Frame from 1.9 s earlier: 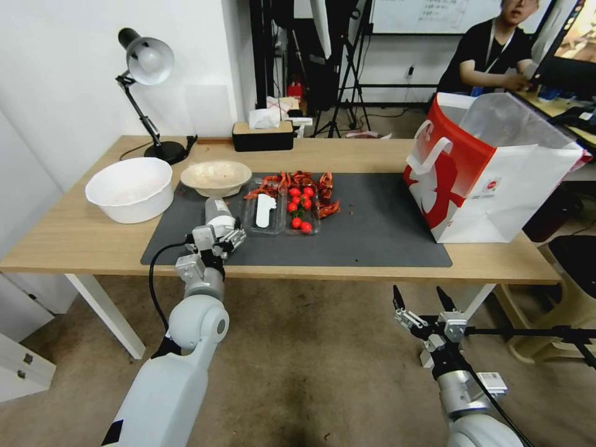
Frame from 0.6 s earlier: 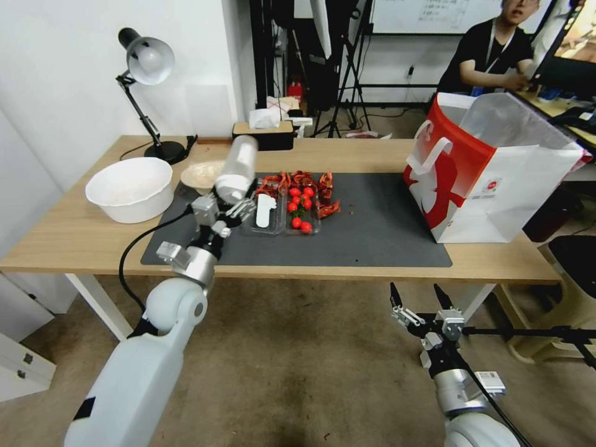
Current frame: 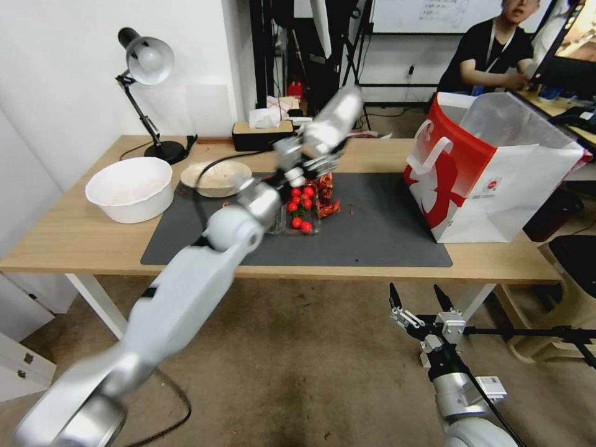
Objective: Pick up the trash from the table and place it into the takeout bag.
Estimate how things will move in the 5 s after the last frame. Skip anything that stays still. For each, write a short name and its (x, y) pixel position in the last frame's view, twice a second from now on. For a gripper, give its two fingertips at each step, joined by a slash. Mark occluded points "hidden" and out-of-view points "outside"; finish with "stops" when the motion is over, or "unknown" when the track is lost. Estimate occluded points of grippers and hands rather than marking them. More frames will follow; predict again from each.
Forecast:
clear plastic cup with white lid: (333, 121) (438, 82) (479, 95) (497, 102) hidden hidden hidden hidden hidden hidden hidden
robot's left gripper: (329, 122)/(356, 136) (419, 88)/(449, 106) (471, 93)/(495, 120) (477, 99)/(496, 128) (476, 95)/(496, 132) (474, 72)/(501, 114) (376, 84)/(410, 110) (287, 106)/(327, 119) (228, 170)/(269, 177) (200, 224)/(242, 229) (184, 266)/(228, 269)

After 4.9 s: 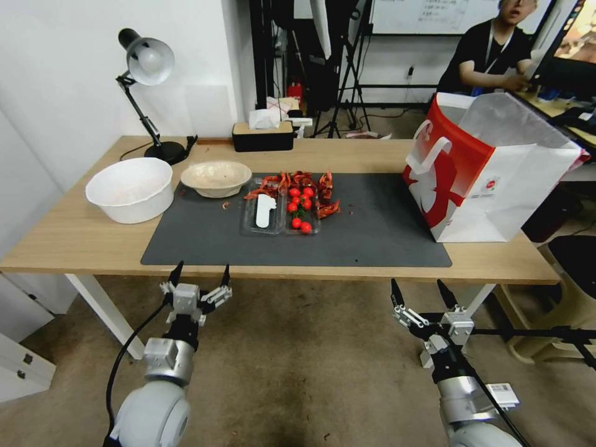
beige paper bowl: (216, 178) (216, 178) (216, 178) (216, 178) (216, 178) (217, 177) (218, 175) (221, 166) (230, 135) (295, 101) (395, 74)
robot's left gripper: (184, 262)/(228, 265) (184, 274)/(227, 276) (181, 270)/(223, 269) (186, 230)/(219, 214) (205, 200)/(228, 176) (211, 196)/(231, 171) (210, 189)/(225, 169) (214, 187)/(220, 180) (214, 180)/(214, 180) (243, 104)/(243, 104) (389, 35)/(389, 35)

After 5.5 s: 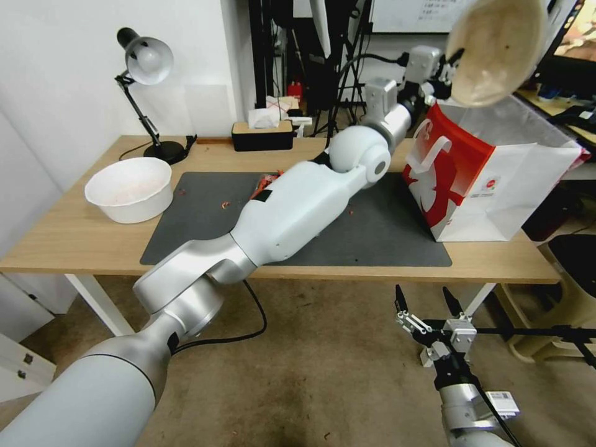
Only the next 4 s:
robot's left gripper: (465, 48)/(466, 48) (482, 82)/(483, 82) (469, 87)/(495, 99) (445, 87)/(493, 109) (341, 116)/(384, 130) (246, 169)/(288, 177) (211, 217)/(253, 221) (197, 260)/(240, 262) (191, 277)/(236, 278)
robot's right gripper: (443, 288)/(398, 287) (446, 289)/(400, 287) (449, 290)/(403, 288) (449, 289)/(403, 287) (448, 287)/(403, 285) (451, 284)/(405, 283) (454, 281)/(408, 280) (458, 276)/(413, 274) (446, 281)/(402, 280)

